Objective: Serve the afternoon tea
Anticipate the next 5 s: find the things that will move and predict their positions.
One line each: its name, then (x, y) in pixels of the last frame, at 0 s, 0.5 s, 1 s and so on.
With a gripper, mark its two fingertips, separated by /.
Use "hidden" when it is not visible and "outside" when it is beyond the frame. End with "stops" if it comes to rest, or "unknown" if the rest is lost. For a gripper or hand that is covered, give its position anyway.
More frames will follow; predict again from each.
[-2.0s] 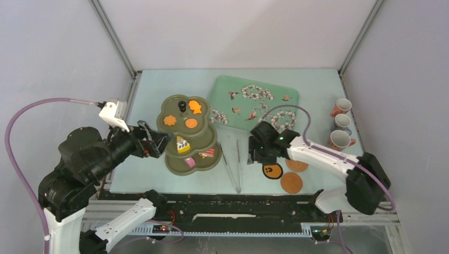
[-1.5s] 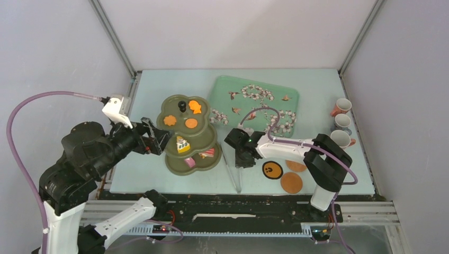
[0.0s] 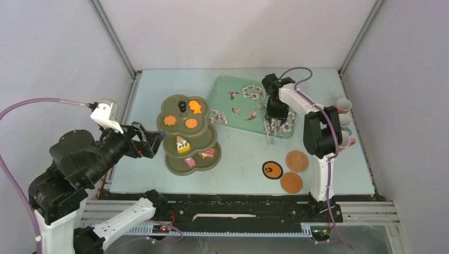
black-rimmed orange coaster: (272, 170) (272, 170) (272, 170) (272, 170) (272, 170) (274, 170) (267, 167) (265, 166) (265, 166) (264, 164) (258, 156)
robot's right gripper: (271, 123)/(280, 124) (273, 153)/(290, 157) (262, 172)/(281, 171) (264, 172)/(282, 169) (265, 170)/(283, 170) (266, 172)/(284, 171) (259, 171)/(276, 169) (239, 154)/(253, 152) (260, 169)/(278, 167) (262, 175)/(277, 171) (253, 163)/(267, 159)

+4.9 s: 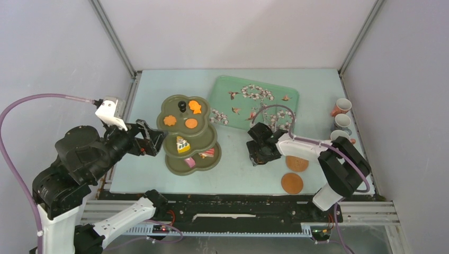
black-rimmed orange coaster: (260, 156) (247, 150) (244, 148) (241, 148) (239, 148) stops
large pink mug: (339, 140) (339, 140) (339, 140) (338, 141) (338, 141) (337, 142) (337, 142) (334, 141) (291, 131) (248, 128) (234, 135)
robot's left gripper: (145, 125)/(168, 129) (143, 124)/(167, 129) (142, 124)/(166, 129) (141, 124)/(165, 128) (138, 126)/(162, 131) (136, 126)/(160, 131) (135, 124)/(161, 129) (137, 121)/(162, 126) (138, 122)/(163, 127) (138, 125)/(162, 129) (135, 127)/(158, 130)
robot's right gripper: (255, 164)/(269, 160) (239, 158)/(252, 154) (242, 152)/(256, 149) (237, 147)/(252, 147) (309, 110)/(326, 119) (341, 136)/(350, 151) (339, 145)/(343, 152) (338, 148)/(338, 149) (306, 128)/(306, 128) (247, 131)/(248, 131) (245, 135)/(245, 135)

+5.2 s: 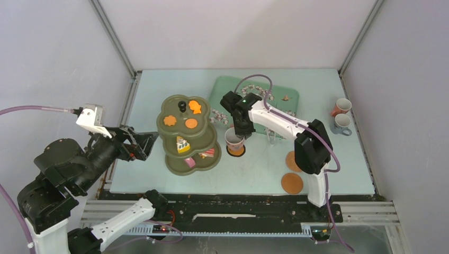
round brown coaster: (297, 161) (297, 161) (297, 161) (297, 161) (297, 161) (297, 161) (291, 161) (252, 164) (240, 168) stops
robot's left gripper: (135, 127)/(158, 130) (135, 127)/(159, 130) (137, 126)/(160, 130) (137, 125)/(161, 129) (137, 125)/(161, 129) (141, 125)/(164, 130) (143, 125)/(166, 130) (146, 126)/(169, 131) (146, 126)/(169, 131) (147, 126)/(170, 131) (150, 125)/(173, 129)
robot's right gripper: (244, 138)/(244, 138) (244, 140)/(244, 140) (244, 138)/(245, 138) (243, 137)/(245, 137) (250, 128)/(265, 129) (298, 156)/(302, 158) (289, 158)/(290, 159) (247, 163)/(249, 163) (231, 167)/(232, 167) (231, 147)/(244, 148) (322, 110)/(335, 121)

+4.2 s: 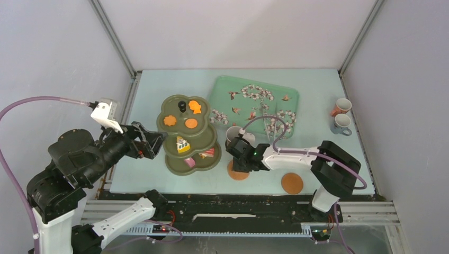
blue mug: (341, 124) (341, 124) (341, 124) (341, 124) (340, 124) (312, 133) (275, 144) (249, 161) (242, 165) stops
robot's left gripper: (146, 127)/(168, 131) (152, 126)/(174, 130) (145, 124)/(168, 128) (144, 121)/(168, 125) (142, 118)/(167, 122) (137, 116)/(163, 120) (138, 122)/(163, 127) stops
robot's right gripper: (233, 168)/(237, 169) (275, 117)/(289, 122) (338, 118)/(347, 130) (347, 121)/(351, 131) (341, 125)/(343, 131) (339, 130)/(339, 130) (283, 142)/(283, 142) (254, 162)/(254, 162) (250, 161)/(250, 161) (245, 163)/(253, 158) (284, 154)/(294, 156)

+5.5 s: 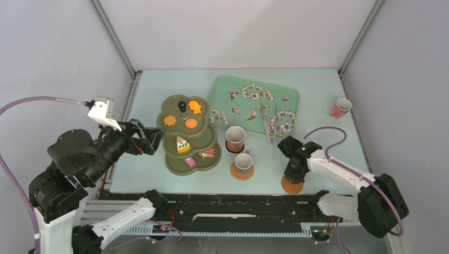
round brown coaster: (292, 183) (283, 176) (277, 173) stops
small coral mug: (341, 108) (341, 108) (341, 108) (341, 108) (341, 108) (341, 108) (340, 108) (339, 107) (295, 129) (277, 157) (278, 167)
robot's left gripper: (143, 122)/(166, 126) (143, 122)/(166, 126) (142, 123)/(165, 127) (142, 122)/(166, 126) (140, 121)/(164, 125) (137, 117)/(163, 120) (133, 113)/(160, 118) (132, 113)/(159, 117) (134, 116)/(159, 122) (136, 120)/(160, 125) (137, 121)/(161, 126)
robot's right gripper: (289, 181)/(291, 182) (277, 175)/(279, 175) (265, 163)/(266, 164) (276, 151)/(286, 155) (331, 103)/(346, 118) (349, 99)/(358, 110) (344, 107)/(349, 115) (343, 114)/(343, 114) (296, 117)/(296, 117) (282, 161)/(282, 161) (286, 166)/(286, 166)

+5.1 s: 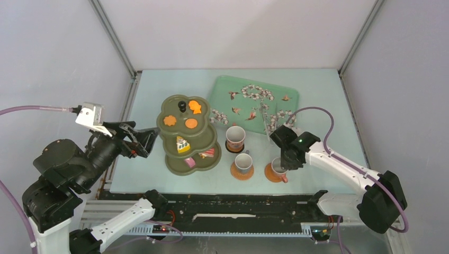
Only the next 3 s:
robot's left gripper: (137, 121)/(160, 126) (138, 121)/(161, 126) (138, 121)/(161, 126) (139, 119)/(161, 124) (118, 102)/(143, 102) (90, 88)/(114, 81) (92, 82)/(115, 75)
robot's right gripper: (287, 168)/(288, 168) (285, 166)/(285, 166) (284, 167)/(285, 167) (281, 161)/(295, 162) (305, 113)/(330, 115) (375, 103)/(400, 102) (379, 106)/(404, 103)

